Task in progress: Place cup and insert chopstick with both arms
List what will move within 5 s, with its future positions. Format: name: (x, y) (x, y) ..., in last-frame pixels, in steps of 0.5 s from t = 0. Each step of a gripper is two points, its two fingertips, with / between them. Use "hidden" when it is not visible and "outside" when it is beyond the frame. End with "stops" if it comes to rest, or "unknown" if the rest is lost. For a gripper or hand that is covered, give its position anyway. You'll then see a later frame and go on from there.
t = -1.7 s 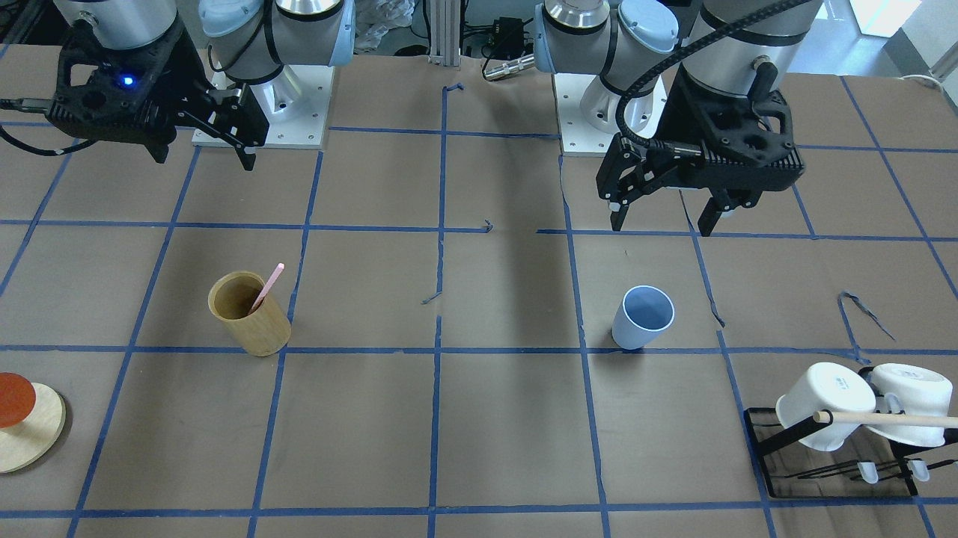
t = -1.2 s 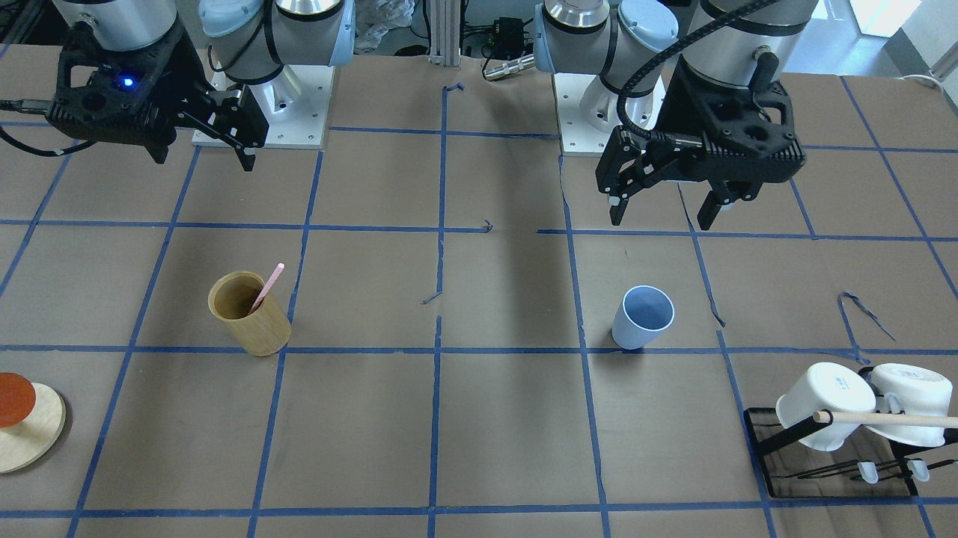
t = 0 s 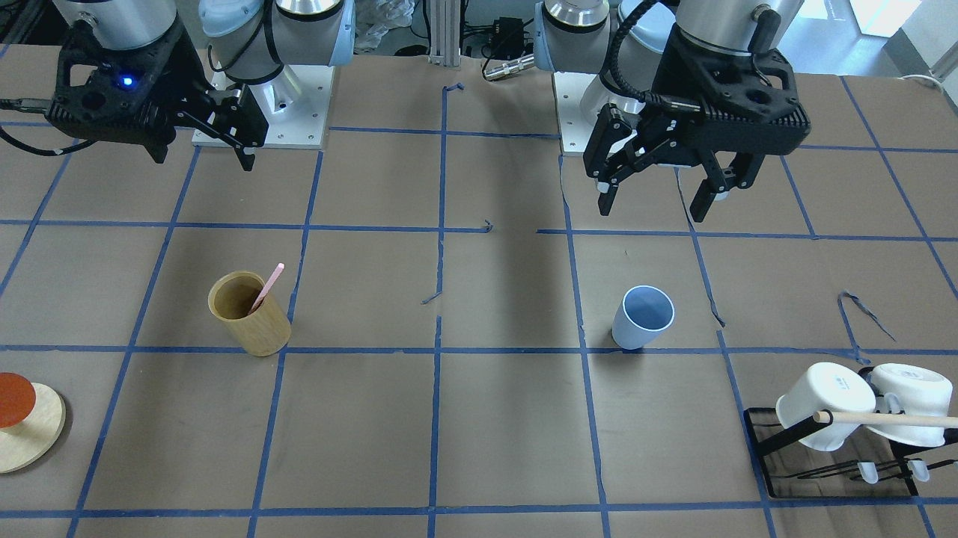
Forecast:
robot's left gripper: (690, 216)/(606, 211) (687, 214)/(604, 209) (683, 210)/(603, 206) (695, 195)/(614, 193) (688, 207)/(610, 205) (702, 224)/(627, 221) (744, 270)/(680, 268) (719, 297)/(663, 296) (703, 310)/(653, 312) (685, 311)/(650, 317) (663, 311)/(660, 312)
robot's right gripper: (247, 167)/(166, 159) (247, 168)/(165, 159) (242, 170)/(161, 160) (228, 174)/(149, 156) (212, 180)/(136, 155) (202, 181)/(129, 153) (206, 197)/(144, 164) (228, 246)/(183, 208) (247, 276)/(217, 230) (277, 281)/(253, 234) (296, 282)/(275, 237)

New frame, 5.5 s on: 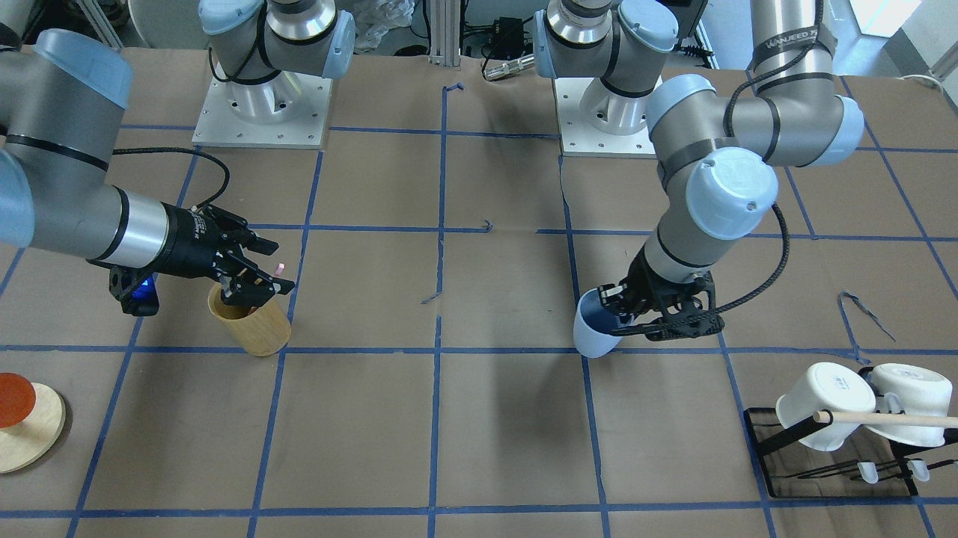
light blue cup: (600, 324) (535, 353) (481, 375) (460, 381) (439, 387) stops
pink chopstick: (260, 297) (261, 303) (256, 304) (236, 296) (215, 287) (274, 281) (341, 278) (387, 293) (417, 311) (428, 329) (427, 347)
tan bamboo holder: (250, 314) (252, 329) (251, 341) (245, 342) stops
robot's left gripper: (630, 316)/(627, 317) (548, 330)/(546, 331) (502, 369)/(499, 370) (470, 377)/(467, 378) (467, 374)/(458, 376) (526, 348)/(468, 357) (666, 310)/(596, 311) (704, 241)/(630, 240) stops
robot's right gripper: (291, 287)/(274, 249) (291, 283)/(282, 259) (290, 277)/(289, 272) (269, 270)/(268, 265) (246, 251)/(245, 245) (285, 240)/(285, 235) (350, 223)/(350, 218) (421, 252)/(420, 246) (436, 276)/(435, 270) (443, 288)/(441, 282) (440, 304)/(437, 289)

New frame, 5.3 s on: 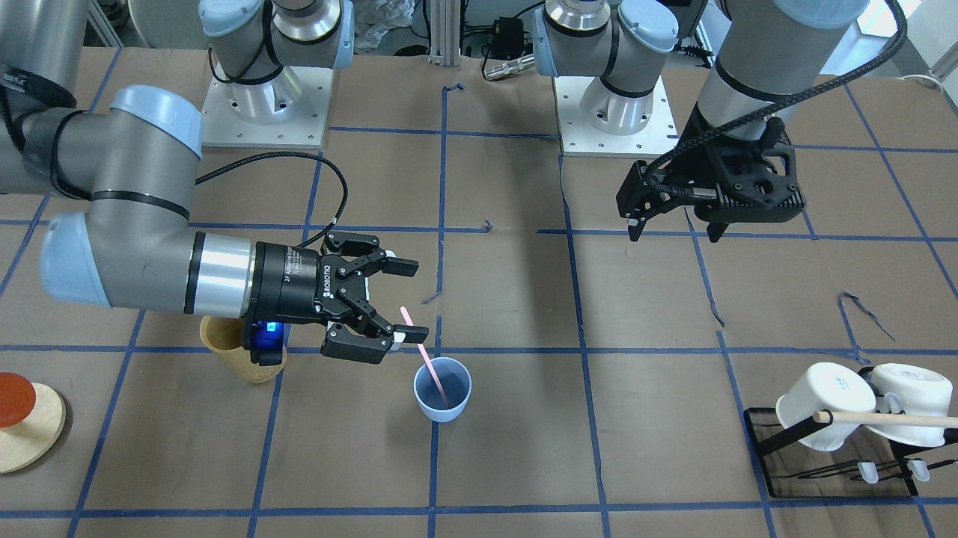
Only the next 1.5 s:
robot's right gripper: (433, 326)/(425, 276) (391, 339)/(385, 277) (341, 309)/(323, 260) (294, 245)/(239, 223)

